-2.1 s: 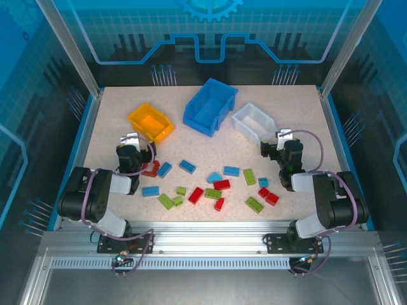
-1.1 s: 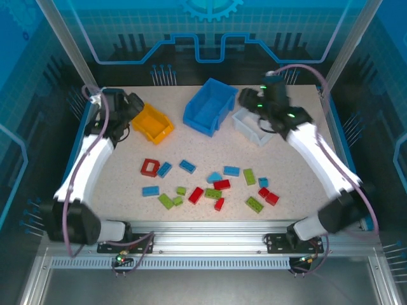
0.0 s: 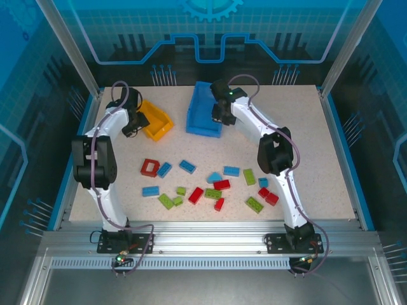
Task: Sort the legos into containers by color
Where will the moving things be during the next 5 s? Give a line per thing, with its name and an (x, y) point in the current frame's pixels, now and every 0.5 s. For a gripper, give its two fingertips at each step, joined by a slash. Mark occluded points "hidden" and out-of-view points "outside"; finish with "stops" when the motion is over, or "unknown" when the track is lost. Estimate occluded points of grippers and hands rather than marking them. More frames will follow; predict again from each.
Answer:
orange plastic bin: (151, 120) (156, 122) (167, 128) stops
blue plastic bin: (206, 110) (207, 115) (206, 118) stops
translucent white bin: (254, 124) (254, 124) (254, 124) (254, 124) (254, 124) (254, 124) (254, 124) (253, 122) (246, 132) (242, 133) (242, 133)
robot's left gripper: (131, 132)/(143, 126) (141, 131)/(144, 130) (154, 135)/(156, 135) (153, 135)/(159, 135) (146, 128)/(160, 127) (182, 130)/(199, 128) (198, 147)/(214, 146) (197, 148)/(213, 147) (181, 154)/(197, 152) (172, 163)/(189, 159) (158, 161)/(176, 156)
robot's right gripper: (218, 121)/(222, 122) (221, 126)/(224, 126) (221, 129)/(224, 129) (216, 127)/(223, 127) (232, 111)/(246, 111) (262, 111)/(274, 109) (259, 111)/(268, 110) (260, 115)/(264, 115) (257, 129)/(259, 129) (250, 129)/(258, 131) (248, 111)/(260, 113)

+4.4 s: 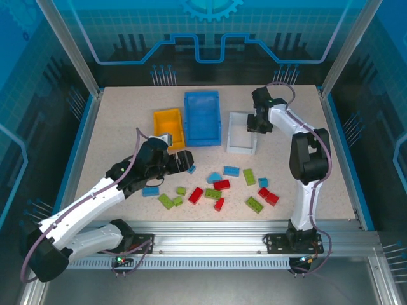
red window frame lego: hidden hidden (150, 168) (150, 168) (150, 168) (150, 168) (150, 163) (175, 146) (206, 128) (205, 131) hidden
robot's left gripper: (174, 161)/(191, 157) (162, 162)/(180, 158) (139, 167)/(154, 159) (137, 173)/(149, 166) (139, 178)/(147, 170) (143, 176)/(148, 170) (143, 171)/(144, 170) (188, 130)/(189, 130) (198, 128)/(199, 128) (195, 131)/(202, 131) (198, 124)/(213, 123)
robot's right gripper: (251, 130)/(257, 130) (252, 112)/(264, 114) (213, 163)/(225, 158) (201, 181)/(213, 176) (196, 183)/(207, 179) (194, 184)/(205, 180) (195, 183)/(205, 178) (213, 157)/(226, 155) (230, 149)/(243, 149) (240, 160)/(253, 162) (254, 172)/(268, 174)

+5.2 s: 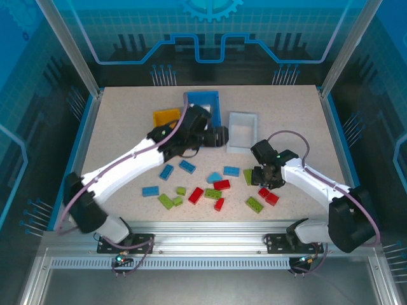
small green lego brick: (181, 191) (181, 191) (181, 191) (181, 191) (181, 191) hidden hidden hidden hidden hidden (174, 132)
robot's left gripper: (206, 135)/(224, 134) (210, 172)/(226, 173) (206, 174)/(222, 174) (193, 164)/(209, 163) (187, 173)/(203, 172) (166, 190)/(183, 188) (172, 192)/(187, 193) (178, 189)/(185, 190) (168, 144)/(175, 143) (163, 136)/(174, 135) (161, 126)/(176, 123)
robot's right gripper: (257, 181)/(270, 182) (260, 183)/(271, 184) (262, 182)/(268, 182) (244, 141)/(250, 142) (236, 139)/(247, 140) (220, 146)/(232, 144) (212, 185)/(223, 181) (211, 185)/(222, 182) (211, 180)/(223, 176) (217, 178)/(229, 175) (243, 172)/(258, 174)

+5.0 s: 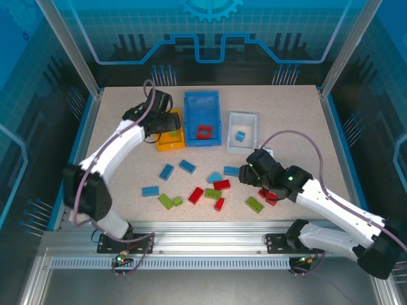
long blue lego brick: (231, 171) (231, 171) (231, 171) (232, 171) (235, 164) (241, 151) (244, 142) stops
robot's left gripper: (161, 126)/(175, 123) (174, 172)/(189, 172) (175, 172)/(189, 171) (176, 172)/(189, 172) (179, 169)/(192, 168) (183, 168)/(196, 167) (185, 178)/(201, 178) (189, 194)/(205, 201) (192, 195)/(198, 198) (196, 142)/(202, 143) (197, 123)/(204, 122)
robot's right gripper: (244, 172)/(258, 174) (231, 170)/(242, 177) (230, 160)/(236, 173) (229, 168)/(233, 177) (239, 143)/(242, 147) (241, 135)/(245, 136) (238, 132)/(249, 135) (233, 140)/(249, 142) (235, 166)/(249, 167) (234, 162)/(248, 163) (231, 159)/(245, 159)

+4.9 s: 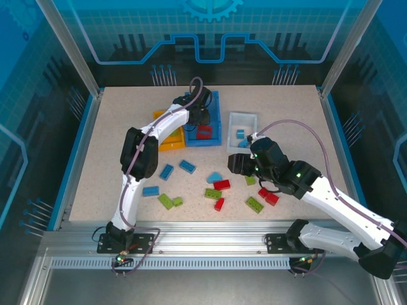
small blue lego brick: (240, 134) (240, 134) (240, 134) (240, 134) (240, 134) (240, 134) (240, 134) hidden (239, 132) (237, 127) (237, 126)
sloped blue lego brick: (214, 178) (214, 178) hidden hidden (214, 178) (214, 178) (214, 178) hidden hidden (243, 134) (242, 134)
robot's left gripper: (198, 121)/(204, 121) (197, 122)/(209, 121) (189, 134)/(205, 131) (170, 180)/(184, 176) (166, 179)/(180, 175) (166, 180)/(180, 175) (168, 180)/(182, 175) (195, 169)/(210, 168) (200, 168)/(215, 168) (198, 168)/(213, 168) (207, 167)/(223, 168)
robot's right gripper: (231, 160)/(246, 160) (230, 160)/(245, 160) (246, 169)/(261, 170) (228, 176)/(243, 174) (208, 182)/(222, 172) (207, 183)/(218, 176) (210, 176)/(219, 170) (242, 132)/(252, 133) (239, 122)/(249, 123) (237, 123)/(250, 124) (242, 113)/(256, 114)

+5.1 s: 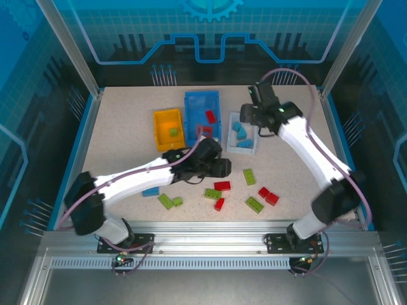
long green lego brick: (249, 177) hidden hidden hidden hidden hidden hidden hidden (165, 126) stops
robot's left gripper: (211, 167)/(227, 168) (238, 182)/(253, 180) (242, 181)/(255, 178) (237, 177)/(241, 176) (173, 136)/(177, 135) (162, 132)/(165, 132) (162, 131)/(169, 130) (183, 136)/(197, 135) (226, 182)/(237, 188) (230, 184)/(241, 190) (231, 183)/(242, 190)
robot's right gripper: (246, 114)/(259, 116) (274, 141)/(289, 144) (275, 149)/(290, 152) (270, 152)/(284, 154) (225, 169)/(237, 165) (206, 166)/(218, 162) (212, 164)/(224, 161) (264, 177)/(277, 184) (273, 195)/(281, 212) (271, 187)/(269, 208) (270, 188)/(268, 201)

